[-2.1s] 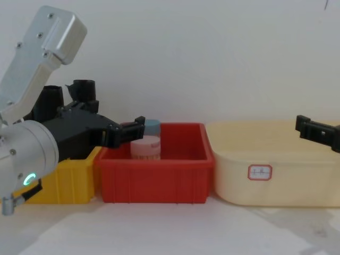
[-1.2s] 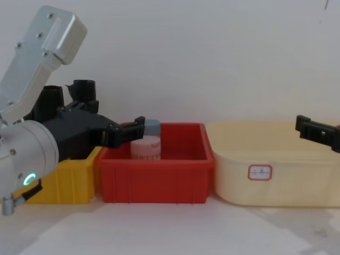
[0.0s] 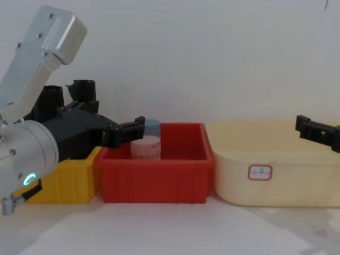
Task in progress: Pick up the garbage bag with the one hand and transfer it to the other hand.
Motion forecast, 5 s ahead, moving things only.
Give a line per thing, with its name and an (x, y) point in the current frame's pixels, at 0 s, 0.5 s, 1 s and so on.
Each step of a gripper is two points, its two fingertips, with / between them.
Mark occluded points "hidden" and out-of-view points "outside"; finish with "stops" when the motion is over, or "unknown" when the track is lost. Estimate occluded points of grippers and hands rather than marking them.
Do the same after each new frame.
left gripper: (141, 127)/(95, 108) (141, 126)/(94, 108) (132, 124)/(86, 108) (90, 119)/(46, 107) (54, 116)/(15, 108) (34, 119)/(4, 114) (41, 126)/(13, 119) (53, 130)/(22, 121) (58, 135)/(28, 125) (63, 137)/(33, 126) (71, 134)/(37, 125)

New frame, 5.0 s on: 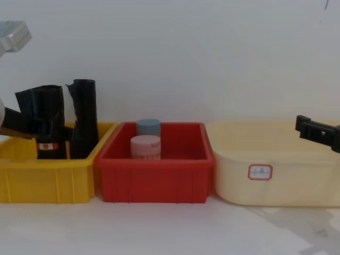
left gripper: (71, 134)/(37, 125) (70, 132)/(41, 126) (66, 132)/(47, 127) stops
right gripper: (300, 125)/(339, 113) (300, 125)/(339, 113) (296, 123)/(339, 111) (278, 117)/(325, 105) (237, 107)/(280, 95) (198, 106)/(237, 95) (175, 117)/(208, 108) (158, 126)/(182, 119) (139, 129)/(163, 121) (131, 138)/(152, 129) (130, 141)/(147, 133)

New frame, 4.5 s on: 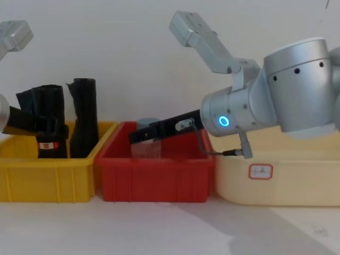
black garbage bag roll with label: (50, 136) (50, 136) (50, 136) (50, 136) (50, 136) (50, 136) (50, 136) (50, 136) (50, 136) (51, 133) (53, 118)
pink-lidded toothpick jar: (146, 163) (146, 163) (145, 163) (145, 163) (148, 149) (166, 113) (213, 77) (268, 69) (302, 99) (302, 151) (303, 150)
left gripper: (65, 132)/(49, 127) (65, 132)/(49, 127) (65, 132)/(49, 127) (65, 132)/(49, 127) (65, 132)/(49, 127) (65, 132)/(49, 127) (65, 132)/(49, 127) (65, 132)/(49, 127) (65, 132)/(49, 127) (66, 129)/(49, 125) (69, 114)/(52, 111)
right gripper: (131, 138)/(152, 129) (130, 141)/(147, 133) (128, 143)/(142, 137) (126, 146)/(137, 141) (129, 133)/(139, 129) (148, 95)/(158, 92) (194, 63)/(208, 61) (247, 58)/(264, 55) (280, 80)/(297, 76) (277, 100)/(297, 96) (277, 105)/(297, 101)

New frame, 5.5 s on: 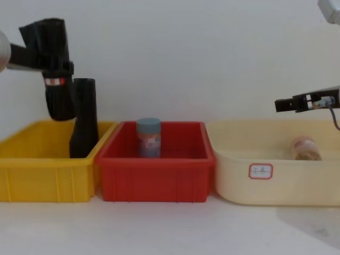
black garbage bag roll with label: (55, 70) (90, 61) (127, 56) (164, 51) (177, 54) (178, 59) (180, 63) (178, 68) (176, 73) (175, 76) (175, 76)
left gripper: (71, 68)/(54, 67) (104, 59)/(87, 60) (140, 54)/(123, 56) (176, 49)/(158, 53) (191, 53)/(172, 56) (193, 59)/(175, 61) (194, 64)/(177, 66) (192, 69)/(176, 70) (190, 73)/(175, 74) (189, 76)/(174, 76) (189, 76)/(174, 76)
right gripper: (277, 106)/(297, 102) (268, 90)/(294, 84) (257, 72)/(291, 63) (246, 54)/(287, 42) (246, 43)/(286, 38) (242, 21)/(281, 23) (239, 0)/(276, 8) (222, 2)/(258, 13) (205, 5)/(240, 18) (191, 11)/(225, 26) (181, 21)/(215, 37)

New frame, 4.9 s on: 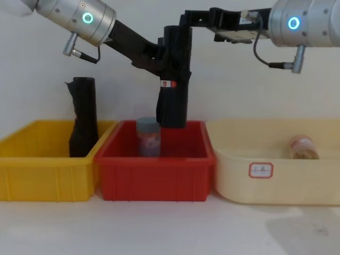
right gripper: (183, 20)/(217, 36) (176, 26)/(210, 39) (167, 30)/(202, 41) (159, 31)/(192, 42) (154, 37)/(185, 46) (149, 37)/(179, 46) (150, 38)/(171, 44) (151, 39)/(164, 43) (151, 39)/(164, 43) (151, 39)/(164, 43) (155, 37)/(168, 42)

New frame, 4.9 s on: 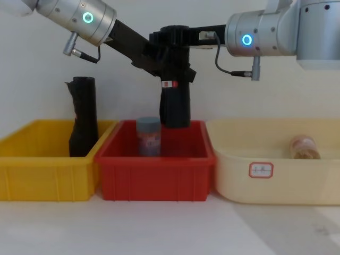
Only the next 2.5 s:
black garbage bag roll with label: (175, 76) (193, 69) (226, 64) (257, 123) (290, 139) (291, 150)
pink-lidded toothpick jar: (304, 149) (304, 149) (304, 149) (304, 149) (313, 152) (324, 158)
right gripper: (151, 39)/(164, 43) (171, 31)/(183, 36) (202, 31)/(215, 34) (230, 42)/(244, 41) (239, 47)/(254, 44) (242, 48)/(258, 45)

